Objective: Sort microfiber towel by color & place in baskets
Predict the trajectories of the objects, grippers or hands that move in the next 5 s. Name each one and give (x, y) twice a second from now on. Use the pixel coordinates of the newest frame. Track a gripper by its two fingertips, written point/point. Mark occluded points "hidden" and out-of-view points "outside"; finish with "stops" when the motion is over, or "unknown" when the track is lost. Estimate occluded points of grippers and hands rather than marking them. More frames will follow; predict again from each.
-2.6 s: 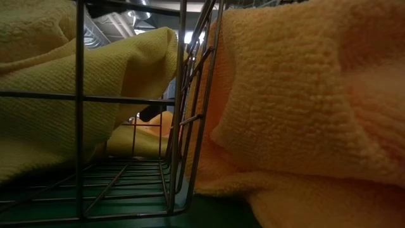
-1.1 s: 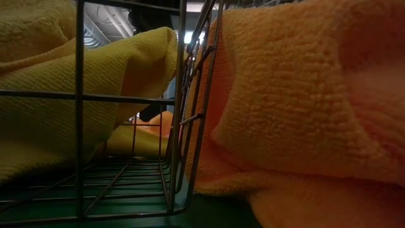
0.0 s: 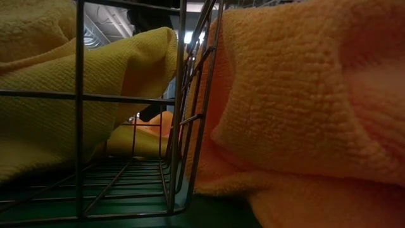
orange microfiber towel: (305, 115) (305, 115) (307, 115) (330, 92) (353, 70) (373, 52) (373, 44) (389, 48) (380, 66) (381, 88) (382, 89)

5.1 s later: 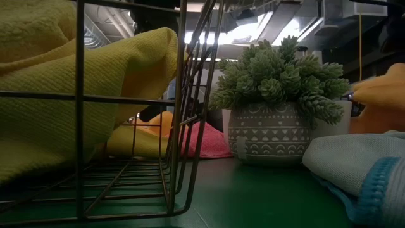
orange microfiber towel: (382, 89) (383, 88) (383, 88) (383, 91) (386, 102) (386, 100) (386, 99) (386, 99) (386, 99) hidden hidden
light blue towel: (363, 174) (363, 174) (363, 174) (363, 174) (363, 174) (363, 174) (363, 174) (363, 174) (362, 173) (360, 152) (359, 114)
right gripper: outside outside outside (401, 73)/(404, 70) outside outside outside outside (400, 137)/(404, 134) (385, 101)/(395, 97) (358, 35)/(378, 26)

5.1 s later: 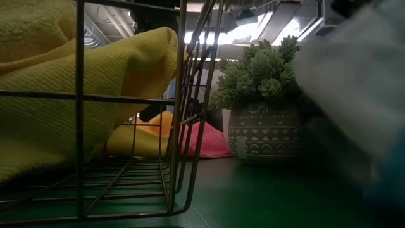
light blue towel: (358, 104) (315, 34) (293, 45) (320, 67) hidden hidden hidden hidden hidden hidden hidden
wire basket: (103, 111) (103, 111) (103, 111) (103, 111) (103, 111) (103, 111) (103, 111) (103, 111) (103, 111) (108, 108) (113, 106)
left gripper: outside outside outside outside outside outside (60, 70)/(92, 70) (41, 79)/(76, 79) (41, 89)/(76, 89) (60, 92)/(82, 92) (79, 95)/(89, 95)
right gripper: (351, 18)/(373, 8) outside outside (316, 35)/(329, 37) (307, 67)/(332, 68) (304, 82)/(332, 82) stops

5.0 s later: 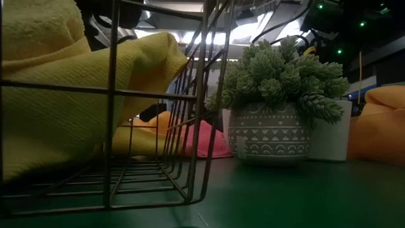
orange towel with tag: hidden hidden hidden (136, 69) (184, 73) (199, 65) (197, 59) (234, 50) (314, 28) (370, 28) (376, 65)
left gripper: (79, 95)/(89, 95) (79, 79)/(88, 79) (99, 53)/(108, 52) (139, 19)/(149, 18) outside outside outside outside outside outside outside
right gripper: (304, 82)/(332, 82) (298, 67)/(326, 72) (281, 47)/(312, 56) (249, 23)/(284, 34) (228, 13)/(256, 25) (220, 6)/(241, 13) outside outside outside outside outside

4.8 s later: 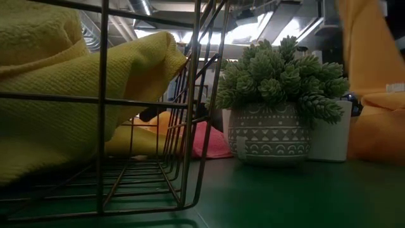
orange microfiber towel: (385, 103) (386, 105) (386, 109) (386, 113) hidden hidden hidden hidden hidden hidden hidden
orange towel with tag: (373, 54) (380, 82) (380, 88) (380, 94) (379, 103) (378, 111) (378, 107) (378, 100) (379, 116) (379, 119) (379, 119)
right gripper: outside (397, 43)/(404, 39) (398, 54)/(404, 50) (398, 64)/(404, 61) (389, 72)/(400, 70) (377, 77)/(394, 76) (376, 68)/(393, 67) (368, 37)/(381, 35) outside outside outside

